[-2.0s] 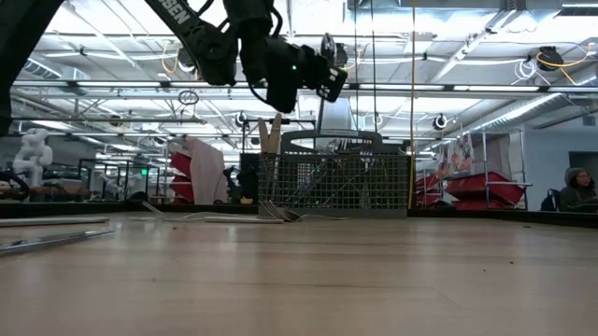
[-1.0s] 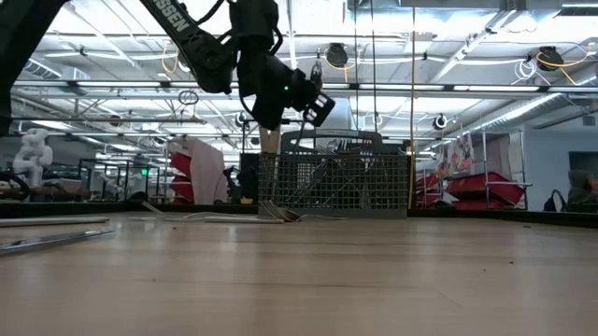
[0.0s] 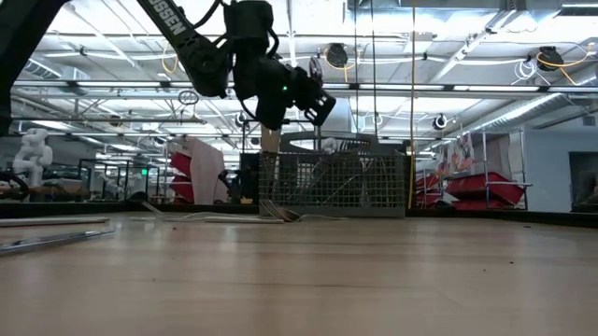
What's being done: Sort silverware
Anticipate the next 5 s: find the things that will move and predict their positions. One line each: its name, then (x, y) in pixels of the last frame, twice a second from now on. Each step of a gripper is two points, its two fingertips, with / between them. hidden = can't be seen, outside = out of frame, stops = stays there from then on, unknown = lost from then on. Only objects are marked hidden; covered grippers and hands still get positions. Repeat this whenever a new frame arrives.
metal spoon: (317, 105) (318, 107) (309, 116) (307, 99) (311, 48) (322, 24) (336, 34) (338, 39) (339, 43) (342, 39) (346, 28)
robot's left gripper: (317, 96)/(316, 95) (321, 92)/(320, 92) (311, 108)/(311, 107) (310, 87)/(309, 87) (301, 22)/(300, 22) (319, 1)/(318, 1) (331, 9)/(330, 8) (333, 11)/(333, 11) (338, 19)/(337, 19) (335, 16)/(334, 16) outside
robot's right gripper: outside outside outside outside (396, 13)/(394, 15) (349, 27)/(346, 28) (336, 28)/(333, 29) (327, 39)/(325, 40) (332, 46)/(332, 46) (333, 35)/(333, 35) (340, 30)/(340, 30)

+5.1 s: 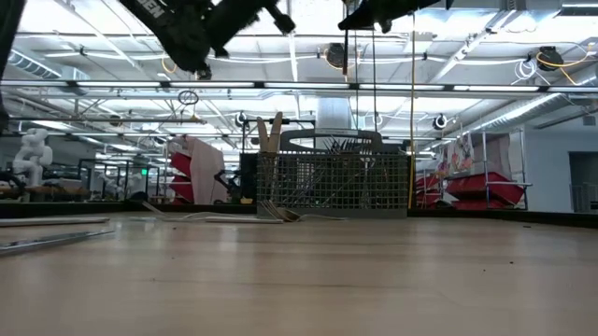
metal spoon: (347, 26) (320, 55) (306, 89) (304, 109) (305, 121) (305, 141) (302, 159) (300, 161) (299, 163) stops
robot's left gripper: outside (272, 24)/(272, 21) (234, 52)/(236, 51) (225, 60)/(227, 59) (225, 63)/(227, 61) (225, 63)/(226, 61) (225, 63)/(227, 61) (221, 50)/(222, 48) (203, 46)/(205, 44) (199, 53)/(200, 51) (199, 54)/(200, 52)
robot's right gripper: (339, 27)/(339, 27) (311, 52)/(311, 52) (295, 92)/(295, 92) (306, 109)/(306, 109) (299, 129)/(299, 129) (302, 140)/(305, 141) (305, 81)/(315, 83) (322, 85)/(320, 87) (296, 172)/(291, 167) (286, 199)/(283, 194) (286, 215)/(287, 209)

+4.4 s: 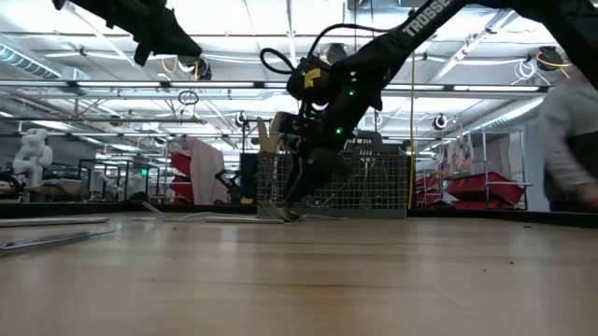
metal spoon: (309, 216) (307, 210) (305, 205) (295, 177) (238, 178) (213, 213) (214, 214) (217, 214) (217, 215) (215, 215) (222, 203)
metal fork: (301, 215) (305, 215) (308, 215) (312, 216) (316, 216) stops
robot's left gripper: (199, 53)/(200, 51) (199, 54)/(200, 52) (199, 54)/(200, 52) (199, 54)/(200, 52) (199, 54)/(200, 52) (190, 118)/(191, 116) (225, 184)/(218, 185) (245, 194)/(238, 199) (247, 198)/(242, 203) (245, 212)/(244, 218) (249, 199)/(249, 200)
robot's right gripper: (288, 198)/(285, 193) (285, 214)/(285, 209) (292, 213)/(292, 212) (273, 161)/(273, 161) (275, 51)/(275, 51) (305, 38)/(305, 38) outside/(370, 2) (383, 1)/(383, 8) (384, 1)/(384, 8) outside/(384, 7) outside

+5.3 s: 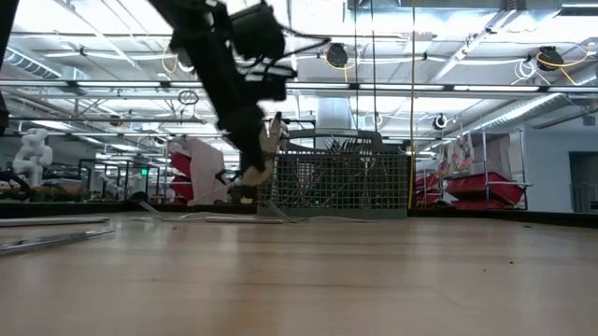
metal spoon: (234, 184) (284, 94) (332, 12) (339, 10) (335, 47) (332, 83) (328, 109) (313, 134) (306, 154) (301, 161) (298, 164)
robot's left gripper: (264, 168)/(264, 168) (313, 54)/(313, 54) outside outside (330, 8)/(330, 8) (337, 59)/(337, 59) (331, 81)/(331, 81) (319, 100)/(319, 100) (311, 113)/(311, 113) (313, 122)/(318, 118) (327, 46)/(332, 41)

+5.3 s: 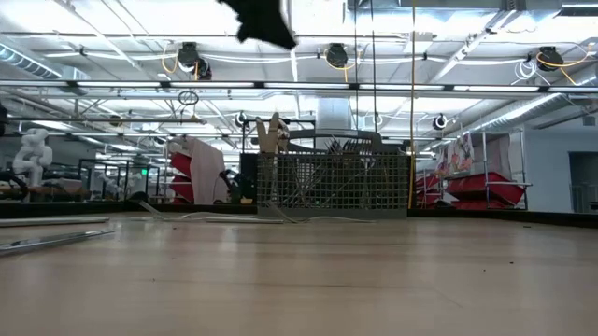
metal fork: (192, 214) (192, 214) (192, 214) (192, 214) (193, 213) (210, 195) (258, 120) (306, 42) (325, 47) (343, 52) (353, 51)
robot's left gripper: (291, 46)/(295, 42) (208, 120)/(207, 119) (152, 155)/(149, 157) (148, 183)/(144, 189) (148, 201)/(145, 208) (156, 210)/(156, 210) (227, 122)/(227, 122) outside outside (310, 24)/(310, 24) (315, 18)/(315, 18)
robot's right gripper: outside outside outside outside outside outside outside outside outside outside outside/(329, 10)

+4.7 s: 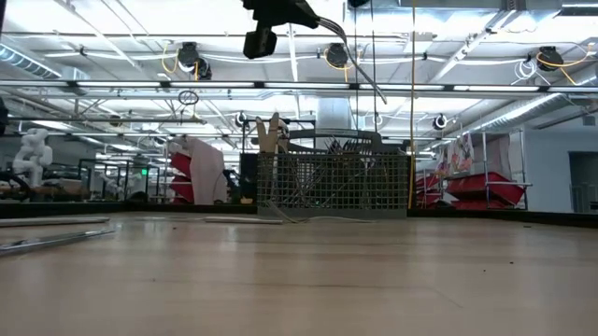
metal fork: (350, 54) (356, 50) (360, 45) (359, 48) (370, 47) (387, 47) (380, 77) (368, 109) (368, 127) (364, 151) (358, 172)
robot's left gripper: (314, 21)/(314, 21) (316, 17)/(316, 17) (323, 13)/(323, 13) (321, 20)/(322, 16) (312, 1)/outside outside outside outside outside outside outside
robot's right gripper: outside (342, 8)/(329, 18) (335, 26)/(328, 31) (331, 41)/(331, 41) (338, 33)/(338, 33) (359, 8)/(359, 8) (373, 45)/(373, 45) (361, 73)/(361, 73) (358, 97)/(358, 97) (357, 103)/(357, 104) (357, 94)/(361, 101)

